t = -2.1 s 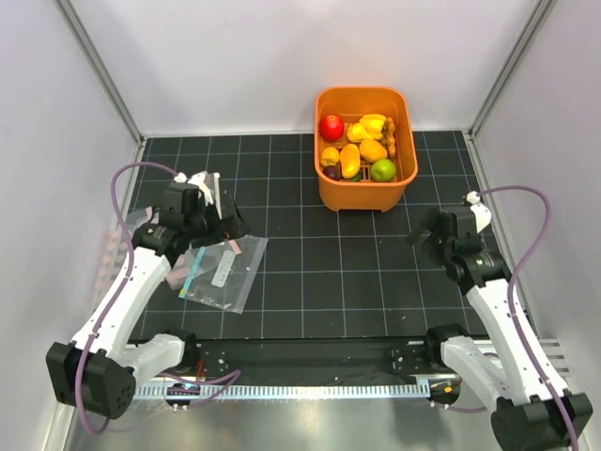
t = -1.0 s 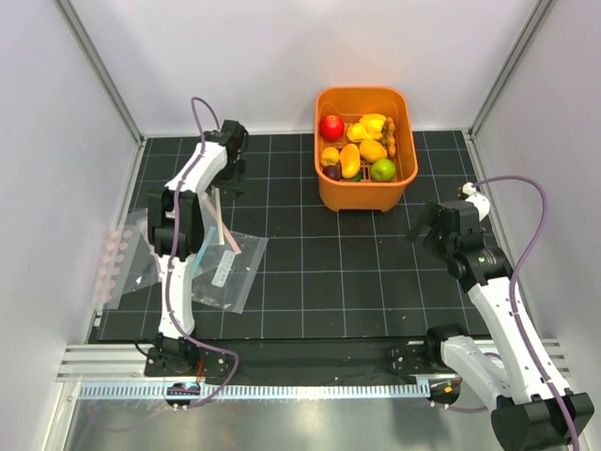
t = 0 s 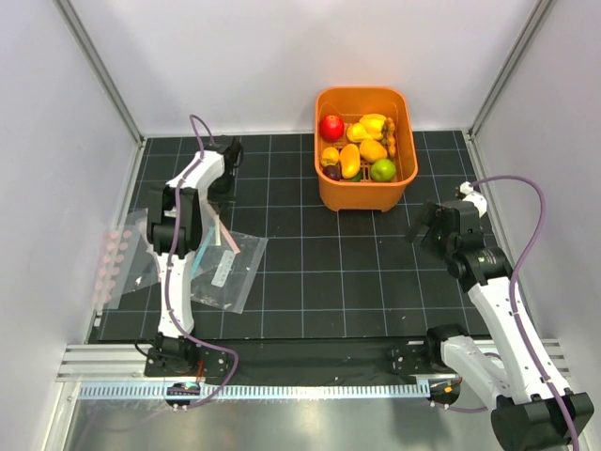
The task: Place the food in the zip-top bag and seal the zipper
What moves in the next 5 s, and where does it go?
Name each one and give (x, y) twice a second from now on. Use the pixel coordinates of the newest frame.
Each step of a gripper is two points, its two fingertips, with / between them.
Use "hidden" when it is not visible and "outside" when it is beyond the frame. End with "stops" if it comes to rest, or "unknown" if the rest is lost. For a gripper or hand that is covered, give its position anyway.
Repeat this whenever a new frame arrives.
clear zip-top bag with white dots: (191, 214) (244, 216) (281, 233) (293, 250) (299, 257) (300, 256) (300, 257) (304, 258) (309, 259) stops
robot's left gripper: (219, 213)/(219, 213) (243, 204)/(243, 204) (272, 200)/(272, 200) (282, 214)/(282, 214) (256, 227)/(282, 223) (266, 244)/(287, 239) (265, 249)/(287, 244) (259, 249)/(285, 251) (277, 255)/(278, 256) (283, 253)/(283, 253) (286, 260)/(299, 261)
robot's right gripper: (409, 231)/(440, 246) (377, 211)/(402, 218) (317, 193)/(334, 197) (296, 199)/(315, 204) (334, 223)/(356, 228) (350, 225)/(373, 231) (349, 226)/(372, 233) (344, 226)/(368, 232) (344, 223)/(368, 229) (334, 224)/(360, 228) (321, 236)/(352, 242)

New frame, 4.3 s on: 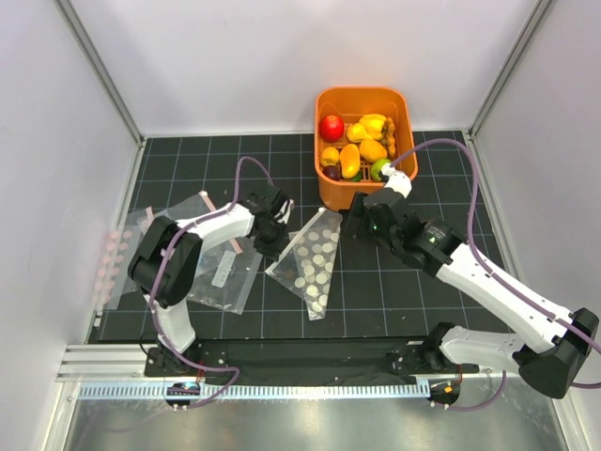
clear zip-top bag with white dots: (311, 260) (312, 262) (312, 263) (311, 258) (308, 246) (296, 229) (288, 222) (285, 222) (285, 225) (292, 232) (287, 242)
robot's left gripper: (277, 259)/(277, 259) (294, 251)/(294, 251) (275, 262)/(302, 264) (270, 257)/(297, 256) (262, 240)/(286, 234) (265, 214)/(281, 200) (266, 202)/(277, 185) (275, 202)/(282, 186) (279, 196)/(279, 196) (282, 204)/(282, 204) (275, 221)/(275, 221)
robot's right gripper: (343, 224)/(367, 229) (323, 232)/(352, 236) (327, 252)/(351, 258) (326, 260)/(337, 263) (321, 253)/(321, 253) (305, 215)/(305, 215) (303, 205)/(303, 205) (303, 204)/(303, 204) (300, 207)/(300, 207) (305, 208)/(326, 209) (303, 191)/(330, 201)

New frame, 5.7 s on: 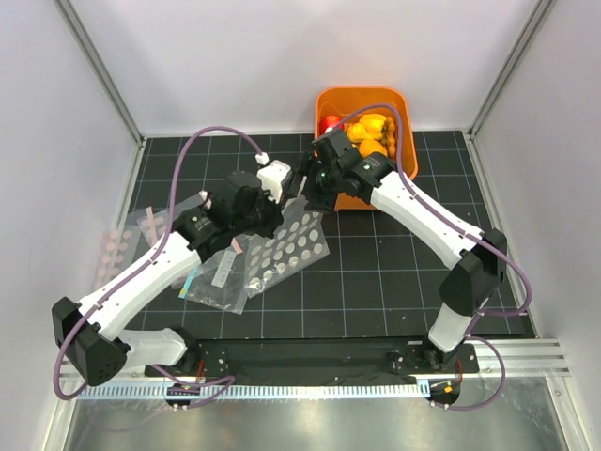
clear zip-top bag with white dots: (284, 245) (289, 237) (288, 231) (283, 228) (286, 227) (288, 225) (293, 225) (301, 226) (311, 227) (317, 227) (311, 233)
robot's left gripper: (282, 219)/(282, 219) (277, 207)/(302, 221) (284, 203)/(300, 198) (292, 221)/(301, 213) (298, 233)/(309, 223) (301, 231)/(308, 225) (305, 222)/(312, 218) (314, 219)/(320, 216) (320, 217)/(320, 217) (316, 214)/(316, 214) (308, 225)/(308, 225)
robot's right gripper: (284, 198)/(305, 209) (291, 203)/(291, 203) (299, 201)/(299, 201) (297, 197)/(297, 197) (298, 195)/(298, 195) (300, 193)/(300, 193) (303, 194)/(303, 194) (307, 194)/(308, 194) (314, 198)/(317, 199) (307, 197)/(325, 206) (311, 202)/(322, 207)

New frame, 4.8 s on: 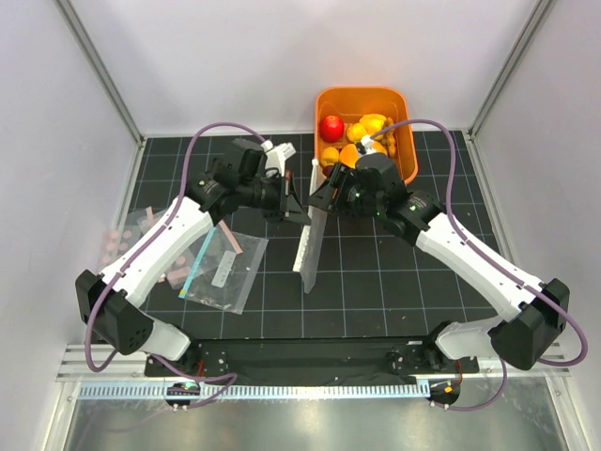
clear zip-top bag with white dots: (312, 230) (309, 238) (309, 242) (307, 245) (306, 242) (307, 237) (274, 217) (267, 223) (264, 227) (287, 241) (247, 217)
robot's left gripper: (310, 221)/(310, 221) (307, 228)/(307, 228) (307, 229)/(307, 229) (310, 231)/(310, 231) (292, 221)/(308, 224) (301, 222)/(302, 222) (260, 192)/(260, 192) (257, 205)/(257, 205) (255, 204)/(255, 204) (262, 219)/(262, 219) (258, 195)/(258, 195)
robot's right gripper: (309, 200)/(323, 206) (315, 200)/(322, 203) (317, 203)/(324, 206) (317, 210)/(319, 211) (316, 207)/(316, 207) (313, 203)/(314, 203) (308, 201)/(308, 201) (298, 208)/(310, 211) (298, 222)/(298, 222) (326, 236)/(327, 236) (299, 229)/(300, 229)

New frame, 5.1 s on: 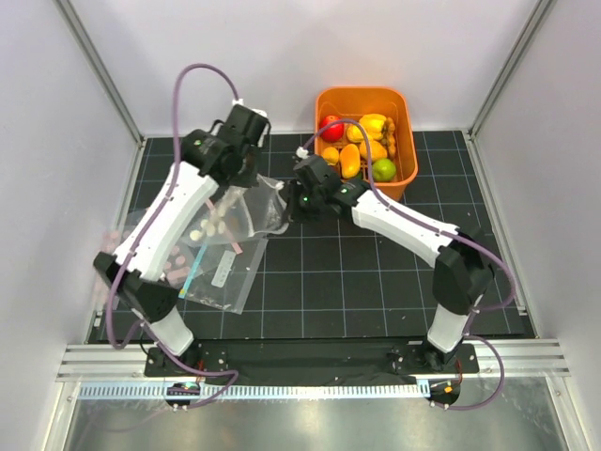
clear zip-top bag with white dots: (240, 213) (247, 230) (249, 225) (252, 225) (251, 225) (251, 222) (254, 221) (263, 221) (272, 223) (276, 228) (279, 232)
yellow-orange mango: (349, 161) (349, 161) (349, 161) (350, 161) (352, 159) (357, 147) (342, 155) (314, 187) (298, 209) (305, 213) (309, 216)
robot's left gripper: (246, 182)/(246, 182) (246, 209)/(246, 209) (257, 205)/(257, 205) (261, 211)/(261, 211) (260, 212)/(260, 212) (259, 210)/(259, 210) (260, 209)/(260, 209) (270, 205)/(270, 205) (281, 204)/(281, 204) (289, 208)/(289, 208) (292, 208)/(292, 208)
robot's right gripper: (283, 220)/(285, 220) (285, 202)/(308, 205) (339, 142)/(363, 150) (341, 153)/(366, 161) (344, 162)/(361, 169) (347, 142)/(365, 148) (337, 147)/(356, 152) (287, 199)/(304, 205) (282, 212)/(299, 221) (290, 216)/(308, 226) (294, 213)/(312, 222)

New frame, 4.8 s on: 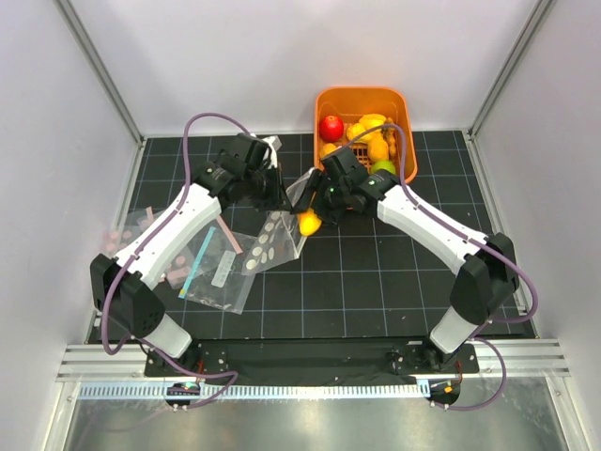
clear zip-top bag with white dots: (279, 232) (280, 232) (292, 232) (294, 224) (287, 220) (283, 223) (283, 224) (284, 225) (291, 227) (303, 229) (299, 221)
yellow-orange mango: (308, 215) (312, 219) (351, 270) (378, 309) (379, 308) (379, 309) (372, 298) (347, 251) (304, 173) (294, 168) (301, 178)
robot's left gripper: (292, 208)/(292, 208) (293, 206)/(293, 206) (300, 214)/(300, 214) (291, 209)/(291, 209) (285, 207)/(285, 207) (284, 212)/(284, 212) (284, 212)/(284, 212) (284, 214)/(284, 214) (296, 212)/(296, 212) (300, 207)/(300, 207) (299, 196)/(299, 196)
robot's right gripper: (293, 214)/(311, 224) (294, 208)/(320, 220) (292, 196)/(311, 206) (329, 223)/(359, 228) (372, 289)/(406, 299) (362, 303)/(395, 308) (365, 305)/(387, 306) (330, 240)/(353, 241) (286, 160)/(306, 163) (284, 165)/(303, 168) (290, 173)/(309, 175)

